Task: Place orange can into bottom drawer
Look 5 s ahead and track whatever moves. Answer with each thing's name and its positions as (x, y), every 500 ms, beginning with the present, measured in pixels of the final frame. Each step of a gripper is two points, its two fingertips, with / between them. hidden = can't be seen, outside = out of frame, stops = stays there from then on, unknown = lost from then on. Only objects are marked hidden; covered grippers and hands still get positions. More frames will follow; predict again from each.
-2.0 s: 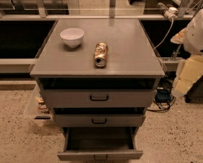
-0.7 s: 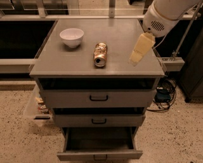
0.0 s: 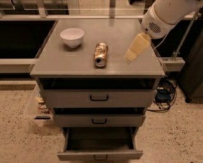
orange can: (101, 55) (101, 55) (101, 55) (101, 55) (101, 55) (101, 55) (101, 55) (101, 55) (101, 55) (99, 53) (98, 51)
robot gripper: (127, 62)/(133, 59) (107, 60)/(115, 57) (102, 59)/(110, 56) (100, 60)/(109, 57) (94, 61)/(105, 57) (92, 63)/(104, 58) (89, 63)/(103, 58) (86, 63)/(102, 57) (86, 63)/(103, 57) (88, 62)/(102, 56) (91, 61)/(102, 55)

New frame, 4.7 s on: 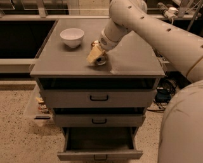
orange can: (99, 53) (98, 50) (99, 48) (101, 48) (103, 48) (112, 57) (121, 65) (121, 69) (123, 89) (127, 109) (128, 114)
robot gripper: (88, 62)/(102, 55) (92, 61)/(102, 54) (95, 61)/(103, 54) (98, 62)/(105, 54) (101, 62)/(108, 54) (109, 71)/(116, 62) (118, 81)/(124, 71) (117, 85)/(123, 75) (118, 103)/(122, 94) (119, 121)/(123, 113) (120, 125)/(123, 118)

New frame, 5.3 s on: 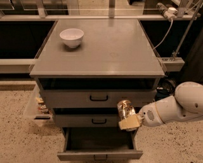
orange can: (128, 115) (131, 130) (133, 139) (133, 140) (130, 139) (127, 138) (127, 138) (125, 140) (122, 141) (121, 140) (121, 139)
robot gripper: (120, 126)/(123, 119) (123, 137)/(124, 132) (125, 145)/(126, 142) (124, 146)/(126, 143) (122, 144)/(126, 146) (120, 142)/(125, 147) (120, 141)/(125, 148) (118, 142)/(123, 149) (115, 142)/(121, 149) (114, 140)/(120, 147) (115, 139)/(120, 147)

